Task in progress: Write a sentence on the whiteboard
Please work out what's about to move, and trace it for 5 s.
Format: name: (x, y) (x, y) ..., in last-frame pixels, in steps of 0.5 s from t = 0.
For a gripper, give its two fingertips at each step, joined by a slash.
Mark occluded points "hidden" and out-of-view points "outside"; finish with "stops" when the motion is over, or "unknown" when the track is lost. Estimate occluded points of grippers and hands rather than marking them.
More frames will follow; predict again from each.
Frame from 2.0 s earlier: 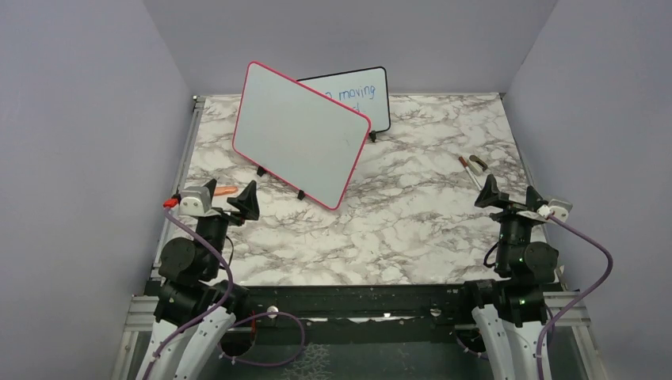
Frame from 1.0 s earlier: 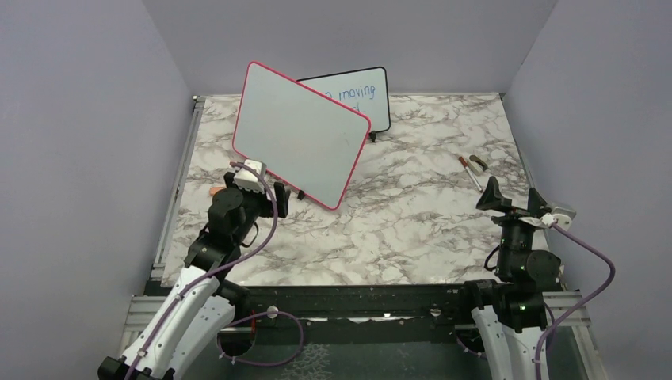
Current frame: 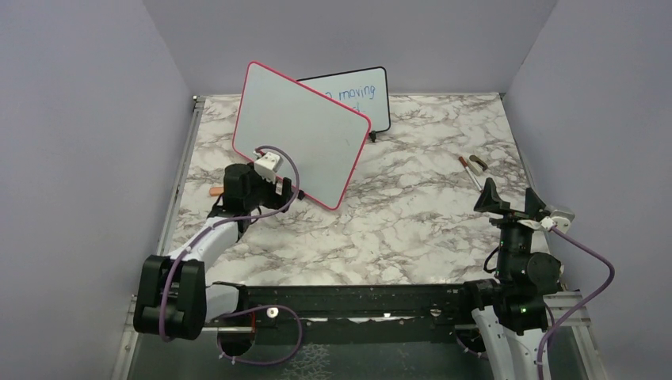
red-framed whiteboard: (298, 134) (298, 134) (297, 134) (300, 135) (310, 139) (326, 146) stops
robot's left gripper: (272, 181)/(294, 192) (285, 190)/(301, 197) (294, 187)/(306, 194) (306, 188)/(313, 192) (332, 194)/(339, 196) (367, 188)/(375, 189) (355, 177)/(373, 177) (280, 184)/(308, 179) (243, 181)/(274, 172) (225, 177)/(259, 170) (227, 178)/(262, 172)
robot's right gripper: (491, 177)/(528, 186) (490, 177)/(528, 186) (490, 177)/(528, 186) (491, 177)/(528, 186) (491, 177)/(528, 186) (491, 177)/(528, 186) (491, 177)/(528, 186) (485, 176)/(522, 183) (436, 170)/(466, 165) (378, 192)/(400, 184) (361, 190)/(378, 184)

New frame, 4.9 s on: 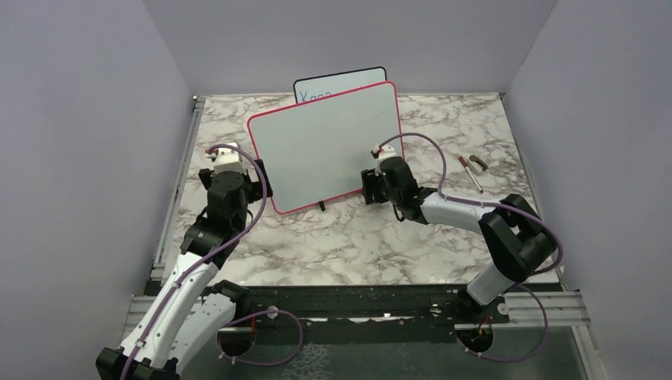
red-framed whiteboard: (331, 147) (332, 148) (348, 156) (360, 157) stops
white marker pen: (471, 175) (471, 175) (471, 175) (471, 175) (471, 175) hidden hidden (467, 177) (465, 177) (461, 177) (449, 173)
red-brown marker cap: (463, 162) (463, 162) (463, 162) (463, 162) (463, 162) hidden hidden (459, 162) (462, 162) (460, 160) (444, 153)
robot's left gripper: (228, 178)/(262, 172) (227, 178)/(261, 172) (228, 178)/(263, 172) (229, 177)/(263, 172) (229, 177)/(264, 172) (234, 178)/(269, 175) (243, 178)/(278, 177) (245, 179)/(280, 179) (245, 179)/(280, 178) (248, 175)/(283, 176) (274, 174)/(305, 184)
robot's right gripper: (362, 190)/(379, 185) (368, 187)/(371, 186) (387, 198)/(389, 198) (396, 200)/(402, 199) (408, 192)/(421, 191) (447, 176)/(465, 180) (466, 183)/(483, 189) (464, 175)/(478, 178) (464, 177)/(465, 177) (462, 169)/(462, 169) (454, 163)/(454, 163)

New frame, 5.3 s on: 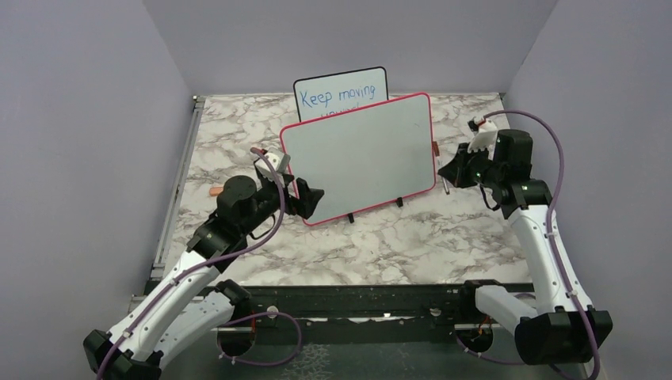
white marker pen: (442, 171) (404, 189) (380, 201) (376, 205) (372, 207) (367, 206) (360, 202) (356, 198) (355, 193) (357, 187) (358, 185)
red-brown marker cap: (436, 149) (390, 171) (361, 187) (357, 191) (353, 194) (346, 195) (335, 196) (331, 194) (330, 191) (332, 186) (333, 185)
robot's left gripper: (296, 176)/(323, 190) (327, 174)/(346, 194) (349, 187)/(358, 203) (355, 188)/(360, 199) (357, 191)/(359, 194) (350, 192)/(351, 193) (335, 191)/(336, 192) (330, 188)/(331, 189) (330, 187)/(330, 187) (332, 182)/(332, 182) (333, 179)/(333, 179)
robot's right gripper: (441, 171)/(442, 171) (395, 190)/(396, 190) (379, 204)/(379, 204) (375, 207)/(375, 206) (372, 208)/(372, 208) (369, 209)/(370, 204) (366, 202)/(371, 189) (363, 197)/(370, 181) (364, 191)/(374, 173) (362, 188)/(364, 175) (360, 188)/(361, 181)

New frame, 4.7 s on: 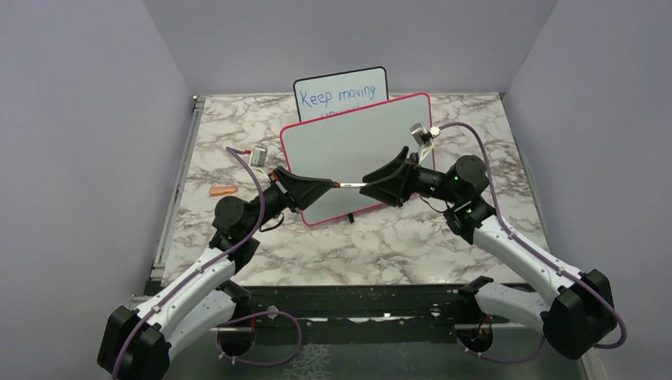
white marker pen: (358, 185) (358, 185) (359, 186) (358, 192) (371, 187) (385, 184) (397, 183) stops
red-brown marker cap: (333, 185) (333, 185) (334, 185) (333, 190) (317, 194) (309, 211) (317, 236) (331, 247) (331, 247) (332, 239) (332, 237)
robot's left gripper: (332, 180)/(332, 180) (333, 179)/(334, 179) (334, 178)/(334, 179) (330, 183)/(330, 183) (313, 182)/(313, 182) (306, 199)/(307, 199) (324, 243)/(326, 242) (335, 246)/(337, 245) (329, 248)/(333, 246) (307, 241)/(328, 234) (294, 185)/(324, 185)
robot's right gripper: (361, 189)/(362, 179) (360, 186)/(360, 182) (360, 187)/(360, 185) (362, 193)/(363, 191) (374, 193)/(375, 191) (393, 187)/(395, 185) (402, 187)/(404, 185) stops

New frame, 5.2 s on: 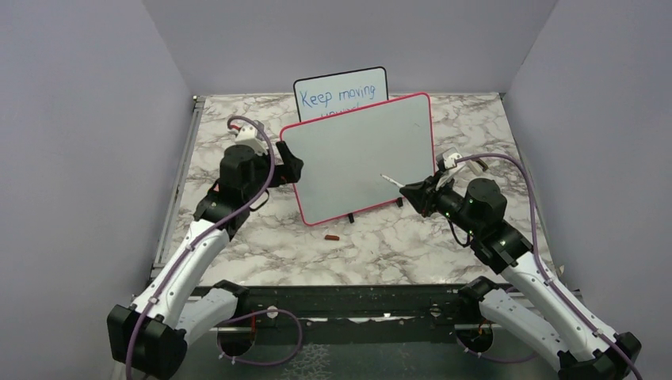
red-framed whiteboard: (362, 157) (362, 157) (362, 157) (363, 158) (370, 159) (376, 160) stops
white marker pen: (400, 186) (394, 187) (384, 183) (373, 187) (370, 184) (363, 182) (355, 176) (350, 168) (340, 172) (330, 176) (324, 178)
robot's left gripper: (274, 165)/(303, 162) (266, 139)/(288, 138) (286, 131)/(296, 132) (297, 135)/(298, 135) (311, 147)/(311, 147) stops
robot's right gripper: (401, 188)/(404, 186) (395, 188)/(397, 186) (385, 185)/(387, 183) (374, 189)/(376, 186) (373, 188)/(375, 186) (363, 183)/(366, 180) (354, 175)/(357, 173) (345, 168)/(348, 166) (326, 171)/(329, 168) (321, 175)/(324, 172) (320, 176)/(323, 174)

